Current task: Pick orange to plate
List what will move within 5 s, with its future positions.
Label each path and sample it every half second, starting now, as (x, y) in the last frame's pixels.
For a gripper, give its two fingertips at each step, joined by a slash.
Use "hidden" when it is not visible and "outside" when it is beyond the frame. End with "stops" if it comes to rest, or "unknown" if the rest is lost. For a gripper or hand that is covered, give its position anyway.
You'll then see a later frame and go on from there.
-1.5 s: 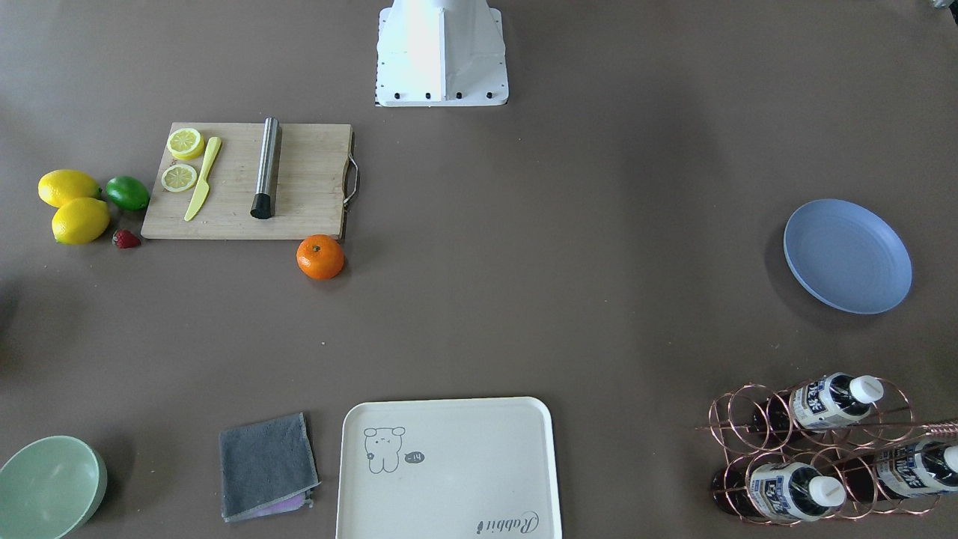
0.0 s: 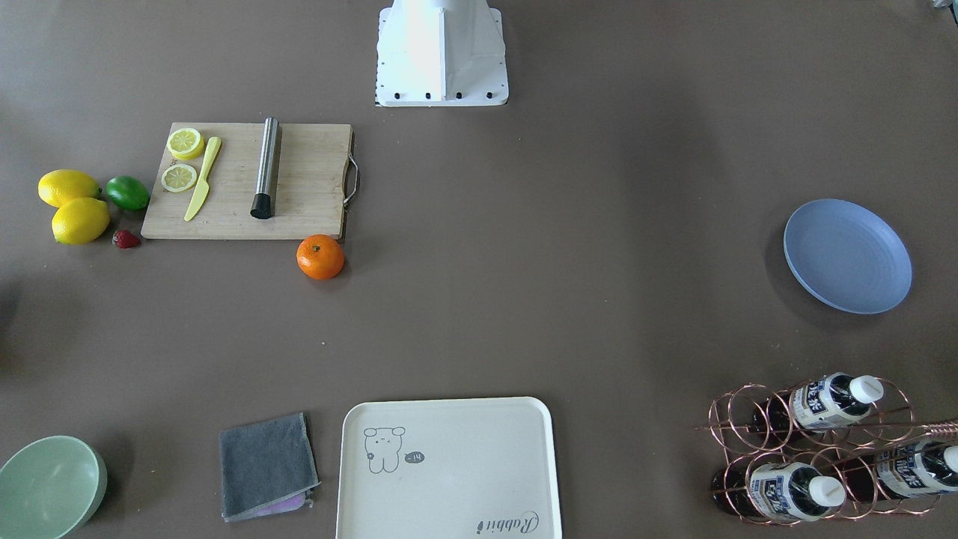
blue plate: (847, 256) (847, 256) (847, 256) (847, 256) (847, 256) (847, 256) (832, 255) (813, 254) (765, 251) (634, 242) (513, 222)
robot's left gripper: outside outside outside/(957, 169) outside outside/(916, 233) (935, 249)/(888, 241) (919, 253)/(887, 248) (898, 253)/(893, 252) (840, 249)/(837, 248) (698, 239)/(695, 239) (567, 212)/(565, 212)
robot's right gripper: outside outside outside outside outside outside outside outside outside (22, 227)/outside (190, 240)/(125, 250)

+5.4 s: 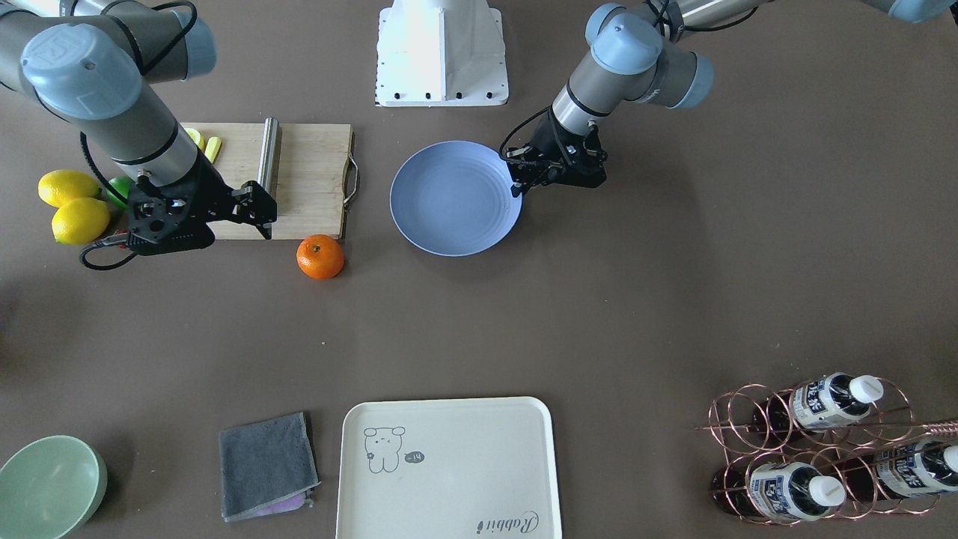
orange: (320, 258) (320, 258) (320, 258) (320, 258) (344, 246) (377, 228) (406, 211) (435, 193) stops
robot's left gripper: (519, 191)/(517, 191) (512, 190)/(510, 190) (511, 188)/(508, 188) (516, 188)/(502, 186) (529, 186)/(492, 182) (564, 199)/(525, 193) (628, 222)/(588, 214) (633, 224)/(592, 216) (632, 227)/(592, 219) (633, 226)/(592, 218) (684, 242)/(640, 236)
robot's right gripper: (271, 237)/(211, 245) (319, 245)/(264, 252) (337, 248)/(284, 254) (343, 256)/(293, 261) (349, 258)/(306, 263) (403, 228)/(359, 231) (465, 184)/(424, 186) (471, 188)/(431, 189) (468, 189)/(428, 190) (470, 189)/(421, 190) (423, 214)/(371, 213)

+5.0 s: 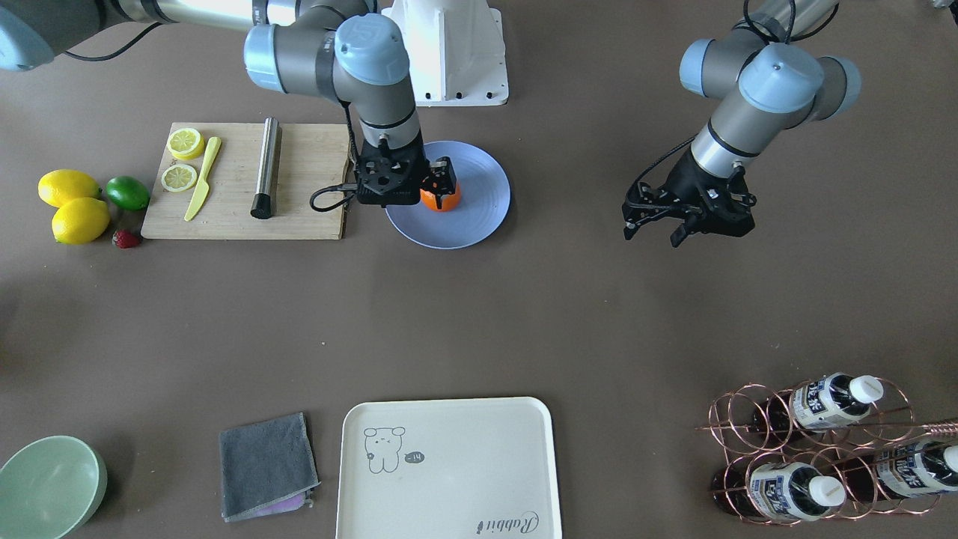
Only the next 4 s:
robot's left gripper: (673, 240)/(630, 233) (833, 255)/(782, 243) outside/(936, 223) outside outside outside stops
robot's right gripper: (437, 209)/(385, 208) (203, 267)/(136, 271) outside outside outside outside outside outside outside

